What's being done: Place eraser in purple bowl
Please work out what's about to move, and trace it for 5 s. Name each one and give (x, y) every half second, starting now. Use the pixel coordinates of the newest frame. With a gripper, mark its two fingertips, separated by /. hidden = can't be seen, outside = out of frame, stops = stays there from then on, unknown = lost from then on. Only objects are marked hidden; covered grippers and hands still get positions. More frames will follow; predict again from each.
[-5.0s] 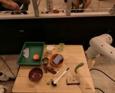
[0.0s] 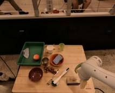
robot's right gripper: (82, 89)/(76, 73) (81, 90)/(76, 74) (81, 91)/(76, 75) (80, 91)/(75, 76) (79, 91)/(75, 76) (79, 91)/(74, 76) (79, 91)/(74, 76) (79, 91)/(74, 76) stops

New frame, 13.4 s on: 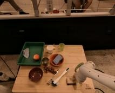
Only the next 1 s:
robot's right gripper: (77, 90)/(74, 76) (77, 90)/(74, 76) (75, 87)/(74, 80)

